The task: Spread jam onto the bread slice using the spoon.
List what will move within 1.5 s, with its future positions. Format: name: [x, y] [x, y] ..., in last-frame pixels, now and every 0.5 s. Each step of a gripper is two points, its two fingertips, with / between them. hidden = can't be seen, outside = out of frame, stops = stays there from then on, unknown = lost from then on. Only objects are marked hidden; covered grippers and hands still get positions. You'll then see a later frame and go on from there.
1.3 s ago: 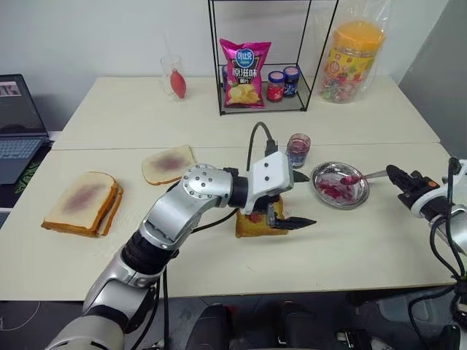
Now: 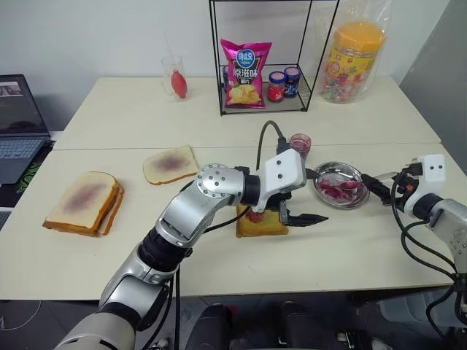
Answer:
left gripper: [328, 218]/[320, 176] [321, 212]/[313, 171] [269, 210]/[256, 175] [205, 218]/[189, 189]
right gripper: [362, 176]/[394, 175] [365, 175]/[396, 167] [367, 180]/[396, 166] [360, 206]/[384, 183]

